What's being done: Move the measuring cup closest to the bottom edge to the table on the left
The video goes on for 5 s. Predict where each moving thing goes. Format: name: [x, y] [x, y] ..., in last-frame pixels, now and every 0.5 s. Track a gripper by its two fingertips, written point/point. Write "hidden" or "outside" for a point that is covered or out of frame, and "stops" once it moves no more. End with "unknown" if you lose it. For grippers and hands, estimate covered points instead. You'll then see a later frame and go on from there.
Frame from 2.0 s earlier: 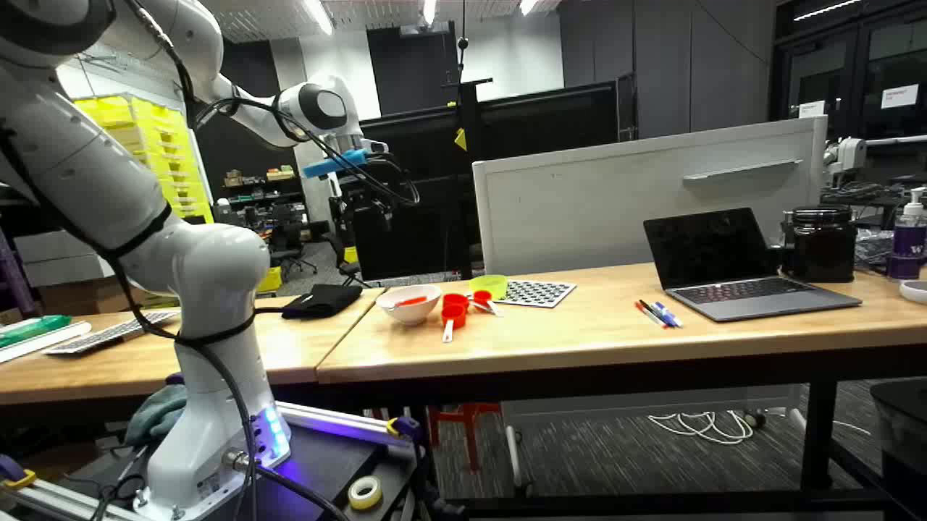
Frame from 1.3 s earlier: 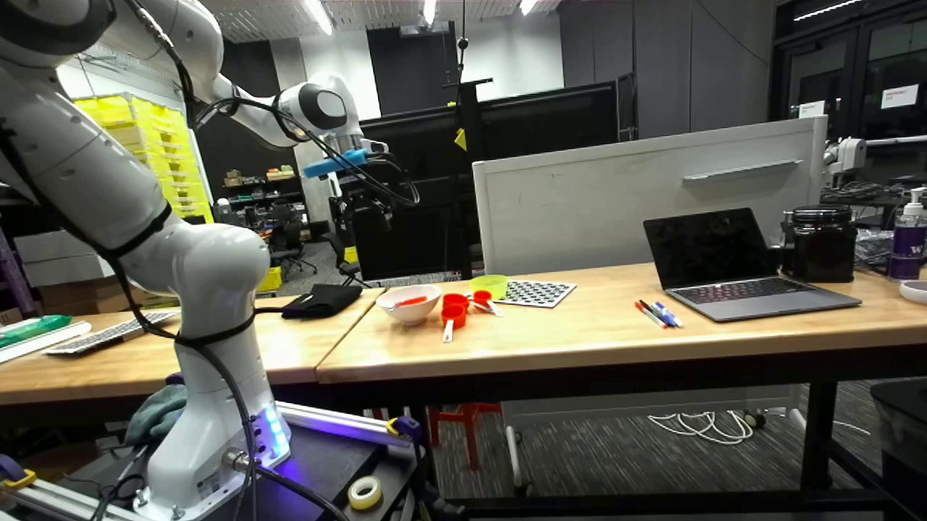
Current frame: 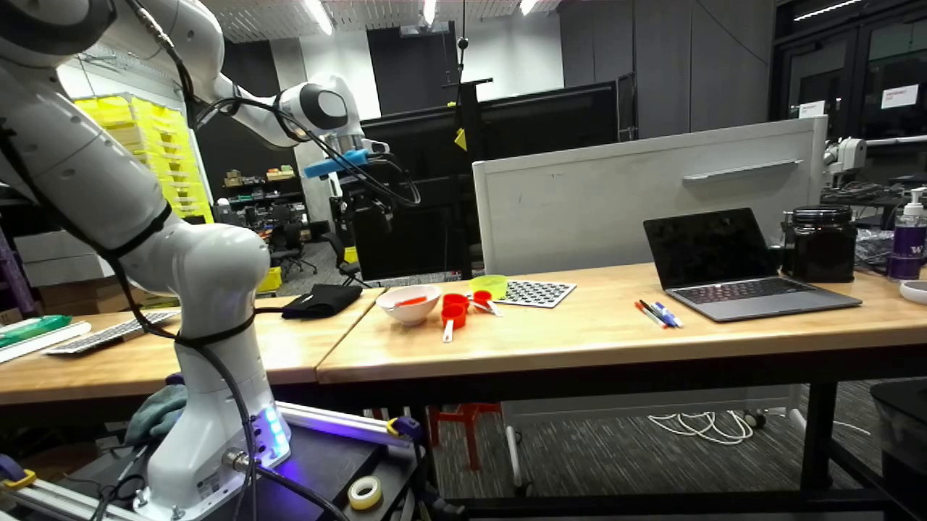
gripper: [388, 231]/[355, 238] [399, 232]/[366, 237] [409, 232]/[375, 236] [434, 232]/[399, 239] [466, 240]/[430, 248] [470, 259]/[433, 263] [467, 285]/[432, 288] [465, 303]/[431, 305] [466, 312]/[431, 313] [466, 319]/[432, 319] [467, 328]/[433, 327]

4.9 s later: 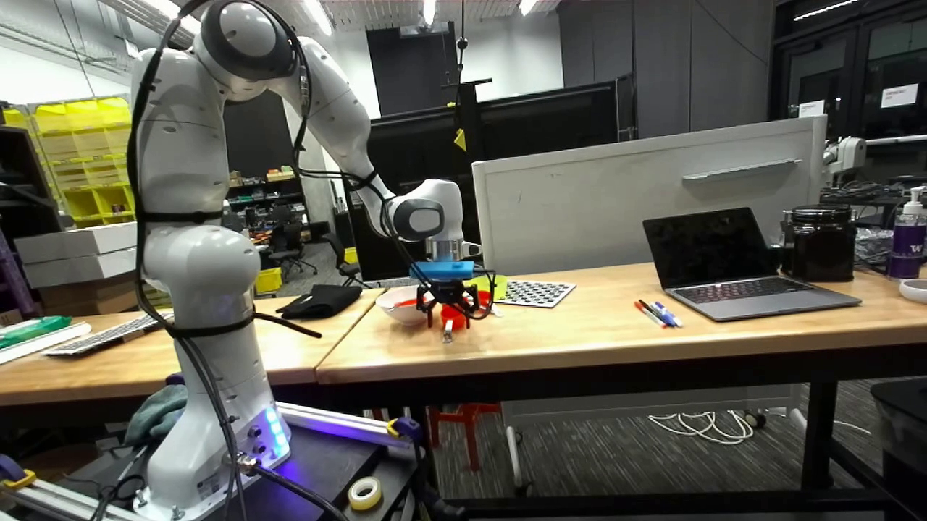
red measuring cup with white handle: [453, 320] [456, 319] [460, 318] [465, 316] [460, 299] [448, 274] [421, 251] [395, 245] [375, 256] [349, 276] [334, 292]
gripper: [467, 327]/[432, 326] [472, 332]/[440, 331] [470, 331]/[458, 331] [465, 330]/[459, 330] [464, 318]/[458, 318] [449, 285]/[444, 286] [418, 255]/[412, 256] [396, 252]/[390, 252] [375, 263]/[369, 264] [347, 284]/[341, 284] [327, 299]/[322, 299]

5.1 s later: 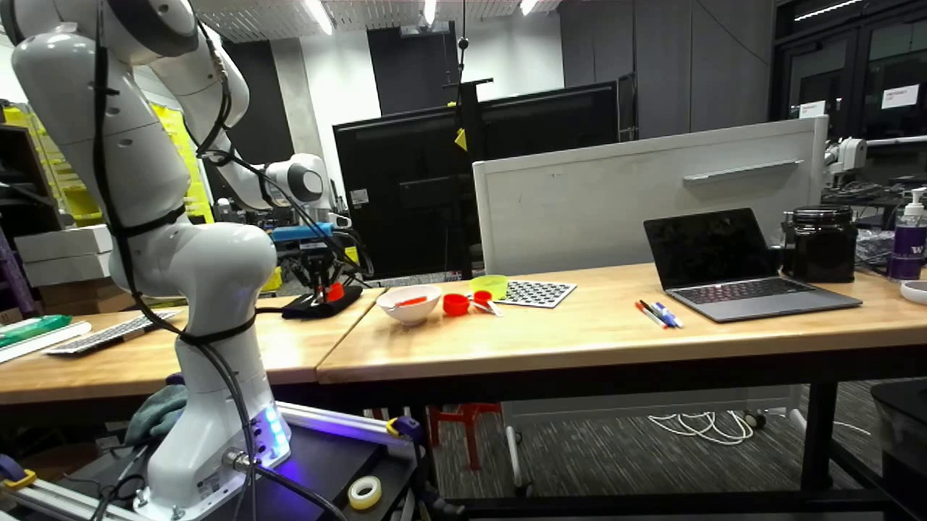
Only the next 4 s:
red measuring cup with white handle: [330, 295] [327, 304] [326, 315] [324, 328] stops
gripper: [326, 301]/[320, 302] [323, 311]/[317, 311] [323, 323]/[317, 324] [331, 326]/[309, 327] [337, 321]/[304, 322] [332, 310]/[300, 312] [324, 291]/[291, 294] [329, 265]/[297, 270] [354, 233]/[324, 238]

